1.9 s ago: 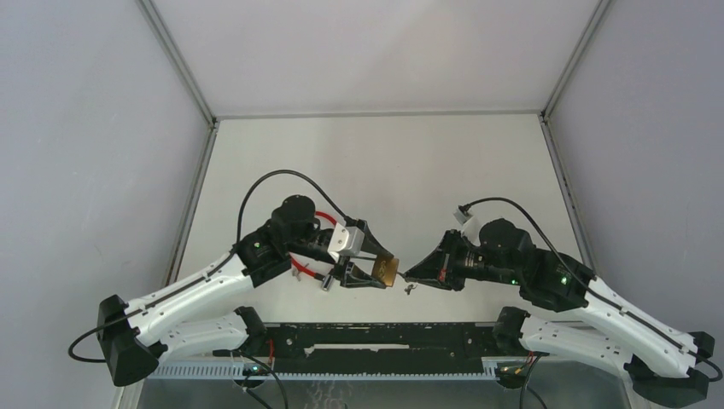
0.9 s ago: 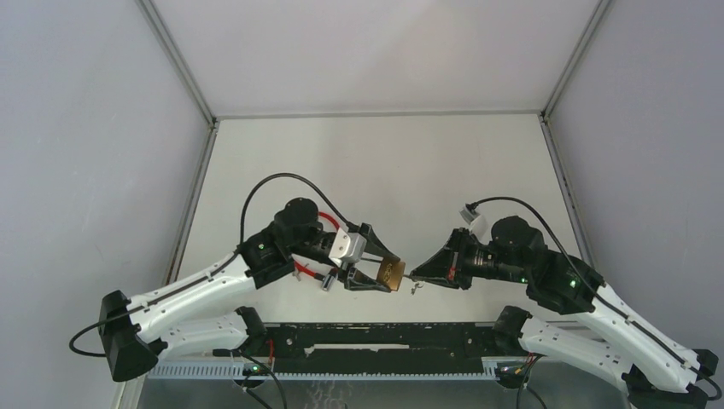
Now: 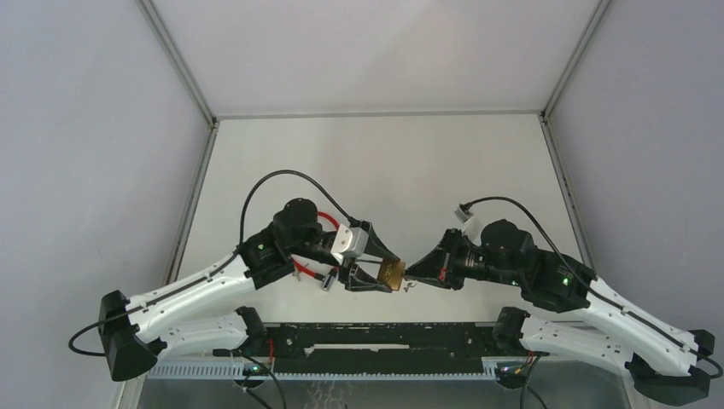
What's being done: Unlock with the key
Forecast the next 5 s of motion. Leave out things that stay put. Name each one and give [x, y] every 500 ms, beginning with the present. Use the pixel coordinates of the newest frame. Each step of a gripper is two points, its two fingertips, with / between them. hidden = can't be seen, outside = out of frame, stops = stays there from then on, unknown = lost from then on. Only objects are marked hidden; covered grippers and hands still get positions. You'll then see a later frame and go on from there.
robot's right gripper: [404, 274]/[404, 274] [407, 266]/[410, 269] [408, 269]/[413, 273] [417, 267]/[422, 271] [409, 268]/[412, 270] [408, 273]/[408, 273] stops

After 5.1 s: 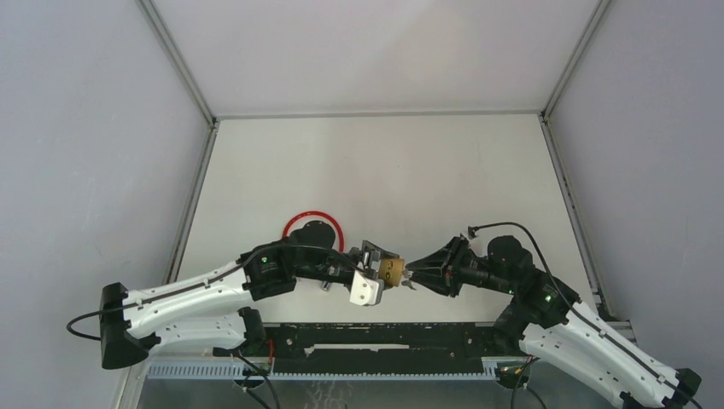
brass padlock: [384, 270] [387, 269] [394, 266] [396, 268] [395, 271] [397, 266] [410, 245] [407, 219] [388, 215] [380, 221] [372, 225]
robot's left gripper: [398, 259]/[393, 283] [401, 259]/[397, 284] [406, 255]/[404, 281] [410, 257]/[408, 282] [410, 260]/[407, 286] [405, 253]/[404, 283] [344, 204]/[372, 229] [316, 197]/[339, 184] [350, 209]/[362, 190] [357, 208]/[364, 195] [350, 219]/[360, 198]
robot's right gripper: [407, 266]/[408, 275] [418, 263]/[429, 282] [413, 267]/[427, 279] [398, 267]/[411, 274] [401, 271]/[404, 272] [401, 265]/[404, 266] [422, 246]/[426, 247] [417, 219]/[421, 218] [401, 215]/[403, 213] [389, 224]/[391, 222] [384, 224]/[386, 222]

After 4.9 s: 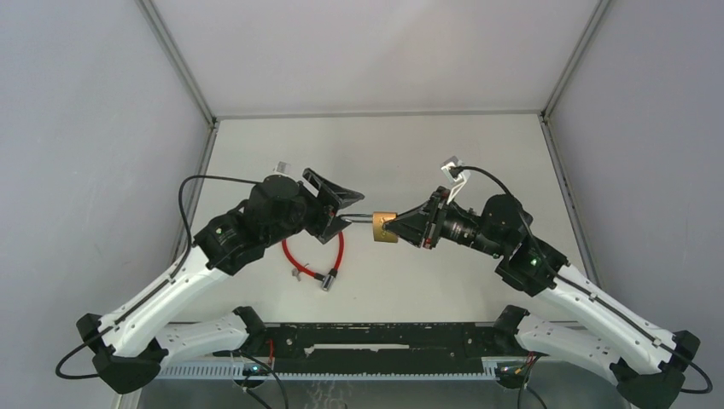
brass padlock: [373, 225] [362, 226] [364, 227] [396, 229] [441, 210] [434, 220] [425, 232] [427, 236] stops
padlock keys on ring: hidden hidden [389, 252] hidden hidden hidden hidden hidden [438, 262] stops
robot's left gripper: [350, 219]/[361, 196] [347, 196]/[347, 196] [350, 194]/[350, 194] [330, 207]/[346, 196] [307, 225]/[331, 215] [298, 231]/[323, 222] [298, 232]/[324, 223] [298, 239]/[326, 232] [307, 255]/[334, 263] [317, 266]/[340, 278] [333, 269]/[338, 271]
robot's right gripper: [385, 224]/[388, 221] [372, 237]/[375, 234] [378, 239]/[381, 241] [403, 230]/[405, 234] [448, 208]/[451, 212] [432, 217]/[436, 219] [429, 239]/[432, 241] [433, 244]/[442, 252] [445, 234]/[463, 247] [449, 254]/[468, 268] [450, 260]/[467, 275]

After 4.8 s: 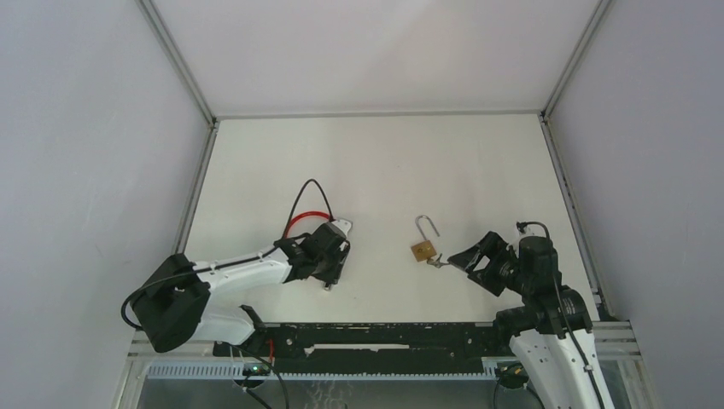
brass padlock: [425, 240] [425, 240] [425, 240] [425, 240] [425, 240] [425, 240] [425, 240] [425, 240] [425, 239] [412, 223] [409, 220]
padlock keys on ring: [438, 262] [438, 262] [438, 262] [438, 262] [438, 262] [438, 262] [438, 262] [438, 262] [436, 261] [433, 239] [435, 235]
red cable lock: [313, 250] [312, 249] [335, 237] [358, 237] [369, 236] stops
robot's left gripper: [327, 270]/[339, 275] [332, 269]/[337, 271] [354, 252]/[360, 254] [387, 254]/[393, 253] [402, 247]/[409, 244] [387, 228]/[414, 218] [310, 222]/[340, 218] [271, 252]/[298, 242] [276, 261]/[297, 254] [287, 271]/[301, 266] [295, 272]/[305, 268]
robot's right gripper: [450, 259]/[468, 274] [448, 258]/[465, 273] [450, 258]/[466, 273] [456, 266]/[472, 281] [459, 275]/[476, 291] [458, 274]/[475, 290] [456, 269]/[474, 285] [424, 257]/[442, 270] [416, 252]/[430, 264] [418, 227]/[429, 239] [439, 214]/[450, 225]

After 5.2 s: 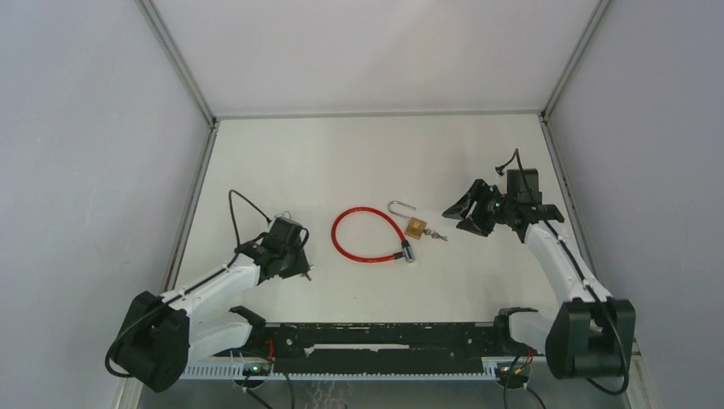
small silver key pair: [307, 272] [317, 276] [317, 276] [319, 276] [327, 272] [340, 265] [353, 256] [377, 249] [391, 249] [394, 258] [388, 260]
robot's left gripper: [299, 271]/[308, 268] [313, 270]/[313, 270] [311, 269]/[314, 268] [305, 278]/[316, 275] [322, 272]/[322, 272] [335, 256]/[335, 256] [352, 251]/[352, 251] [379, 235]/[379, 235] [393, 238]/[393, 238] [395, 244]/[395, 244] [388, 248]/[388, 248]
robot's right gripper: [444, 214]/[456, 224] [453, 236]/[465, 246] [449, 257]/[461, 267] [447, 267]/[460, 277] [449, 269]/[462, 279] [444, 268]/[456, 277] [411, 270]/[421, 274] [389, 246]/[401, 263] [384, 247]/[395, 268] [386, 248]/[395, 269] [412, 256]/[423, 261]

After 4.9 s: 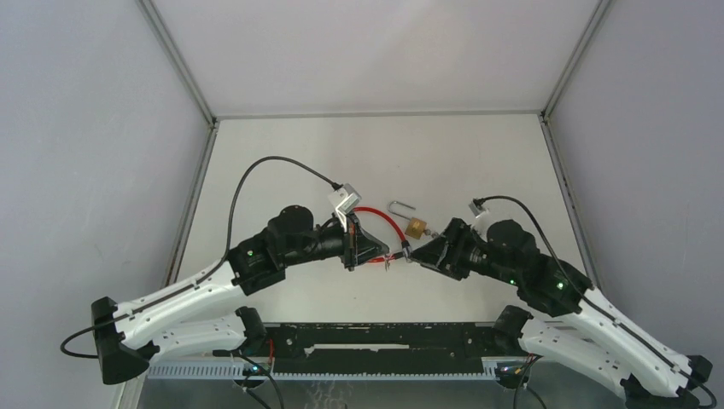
small silver key pair: [388, 260] [389, 257] [389, 261] [389, 260] [389, 263] [391, 264] [404, 241] [397, 219] [382, 219] [384, 219] [390, 221]
robot's left gripper: [389, 248]/[389, 248] [391, 247]/[391, 247] [390, 251]/[390, 251] [390, 252]/[390, 252] [390, 253]/[390, 253] [390, 251]/[393, 254] [381, 232]/[386, 244] [378, 227]/[379, 240] [379, 223]/[381, 229] [381, 220]/[384, 227] [379, 210]/[385, 221]
robot's right gripper: [410, 255]/[421, 262] [409, 269]/[418, 262] [397, 282]/[404, 269] [382, 275]/[390, 262] [385, 261]/[386, 259] [388, 260]/[388, 260] [406, 234]/[406, 234] [398, 212]/[398, 212] [384, 213]/[384, 213] [386, 215]/[386, 215] [400, 214]/[400, 214]

